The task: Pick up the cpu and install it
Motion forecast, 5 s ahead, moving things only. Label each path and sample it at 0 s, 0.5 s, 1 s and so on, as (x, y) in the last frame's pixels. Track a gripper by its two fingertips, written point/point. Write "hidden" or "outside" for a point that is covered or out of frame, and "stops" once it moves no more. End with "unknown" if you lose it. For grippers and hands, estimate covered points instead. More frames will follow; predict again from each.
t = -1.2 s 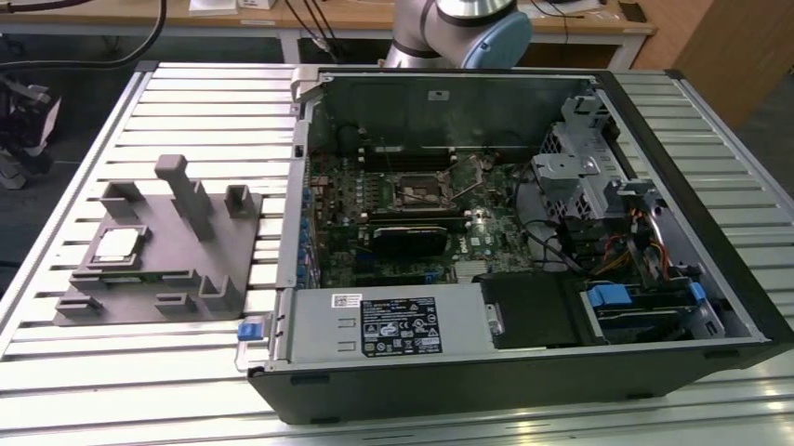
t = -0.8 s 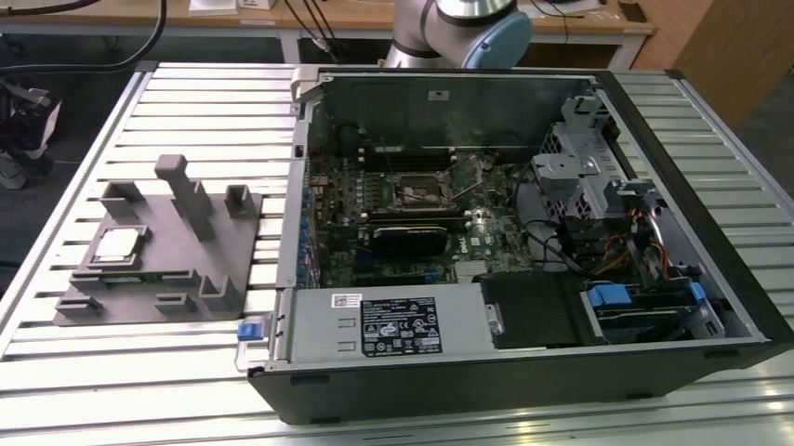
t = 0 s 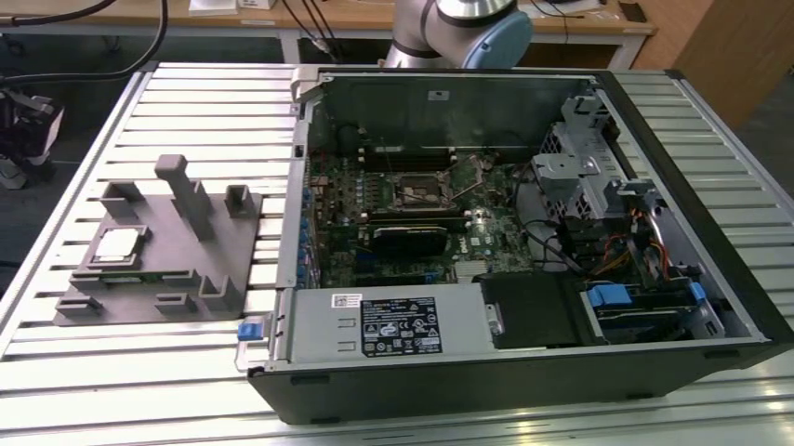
gripper: (57, 185)/(56, 185) (60, 190)/(56, 190) (74, 194)/(48, 194) (84, 198)/(45, 198) (95, 201)/(39, 201) (99, 203)/(40, 204) (101, 206)/(43, 207) (103, 209)/(45, 210) (107, 212)/(49, 214) (110, 216)/(54, 217) (112, 217)/(55, 218)

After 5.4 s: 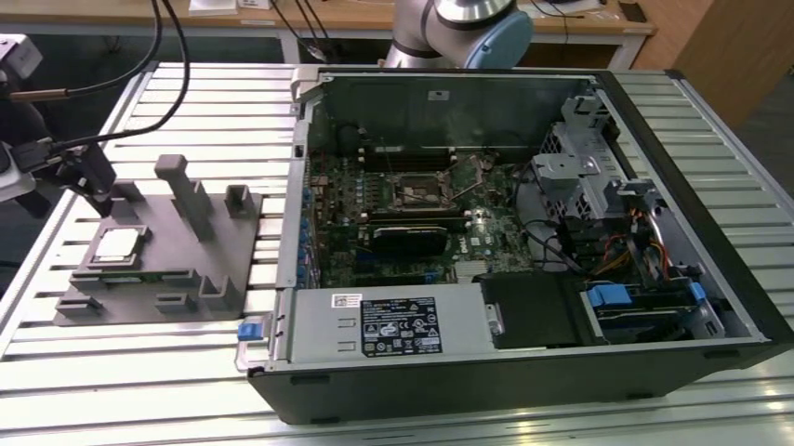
gripper: (112, 218)/(56, 219) (114, 221)/(58, 222) (115, 224)/(59, 225) (116, 226)/(61, 227) (119, 227)/(64, 228) (122, 228)/(67, 229) (122, 228)/(68, 230) (123, 229)/(68, 230) (124, 230)/(70, 231) (129, 233)/(75, 234) (134, 236)/(81, 238)

